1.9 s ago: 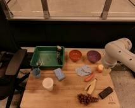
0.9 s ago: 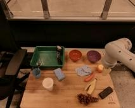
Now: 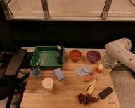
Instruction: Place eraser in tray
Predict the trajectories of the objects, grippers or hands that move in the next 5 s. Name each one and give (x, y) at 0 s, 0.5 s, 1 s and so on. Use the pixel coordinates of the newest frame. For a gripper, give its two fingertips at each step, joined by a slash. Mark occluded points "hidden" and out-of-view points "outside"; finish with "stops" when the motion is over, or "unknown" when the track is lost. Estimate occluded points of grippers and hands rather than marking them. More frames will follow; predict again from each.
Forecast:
black rectangular eraser: (106, 93) (106, 93) (106, 93) (106, 93) (106, 93) (106, 93) (106, 93) (106, 93) (106, 85) (106, 75) (101, 62)
robot's right gripper: (103, 76)/(100, 63) (103, 73)/(101, 61) (106, 77)/(99, 66) (111, 88)/(103, 76) (112, 90)/(104, 78) (113, 93)/(104, 81) (112, 96)/(104, 84) (110, 97)/(103, 87) (108, 90)/(107, 88) (108, 77)/(108, 76) (102, 61)/(101, 60)

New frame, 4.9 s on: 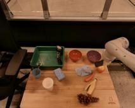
black rectangular eraser: (101, 63) (98, 59) (98, 59) (89, 55) (74, 54) (72, 54) (69, 53) (60, 50) (51, 52) (45, 53) (46, 52)
robot's right gripper: (104, 64)/(103, 63) (99, 59)/(99, 58) (99, 59)/(99, 58) (93, 54)/(93, 54) (78, 52)/(78, 51) (72, 52)/(72, 52) (72, 52)/(71, 51) (63, 49)/(62, 48) (52, 49)/(51, 49) (47, 52)/(44, 50) (52, 54)/(43, 47)

